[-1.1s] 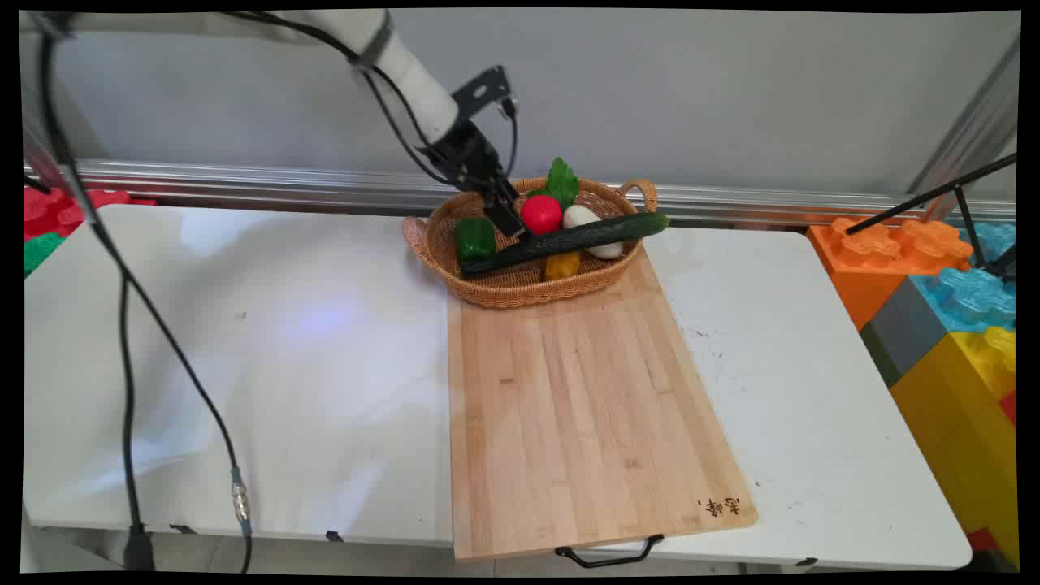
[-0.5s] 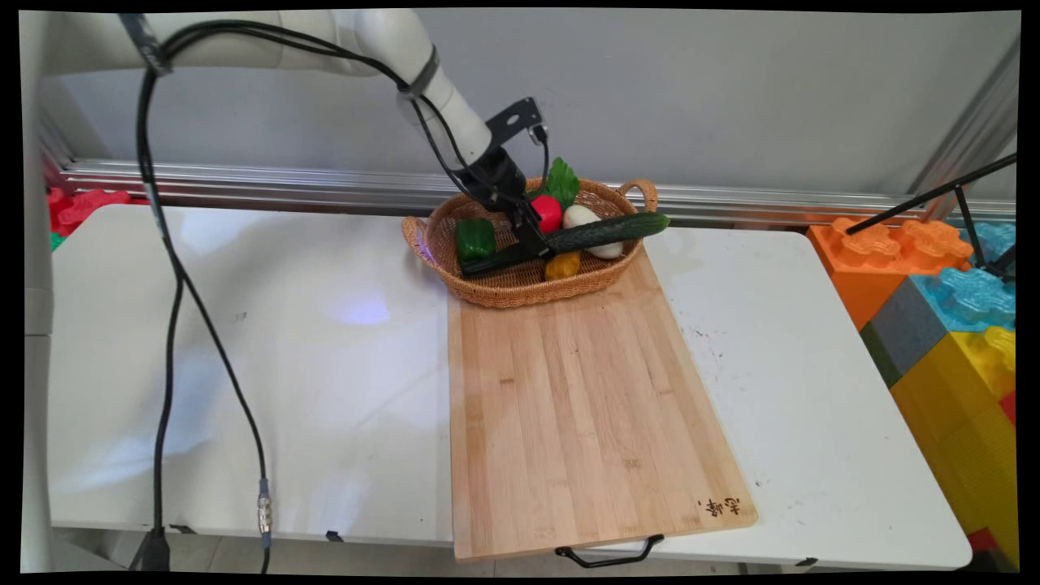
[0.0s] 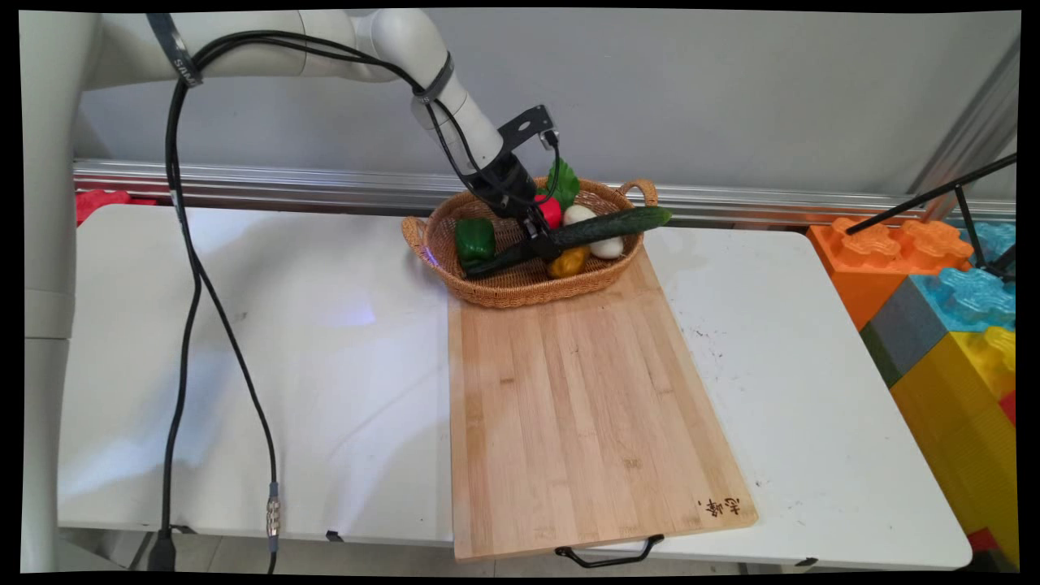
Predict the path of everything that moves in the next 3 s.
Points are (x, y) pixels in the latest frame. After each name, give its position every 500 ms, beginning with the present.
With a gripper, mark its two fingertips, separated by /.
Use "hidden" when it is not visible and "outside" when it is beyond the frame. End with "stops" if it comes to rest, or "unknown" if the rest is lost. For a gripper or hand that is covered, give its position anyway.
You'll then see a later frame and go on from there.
long green cucumber: (570, 237) (573, 231) (575, 225) (578, 225) (591, 312) (593, 371) (592, 397)
black robot gripper: (551, 260)/(546, 240) (558, 262)/(552, 240) (564, 263)/(557, 239) (571, 271)/(563, 245) (588, 362)/(580, 332) (590, 423)/(582, 394) (590, 436)/(582, 408)

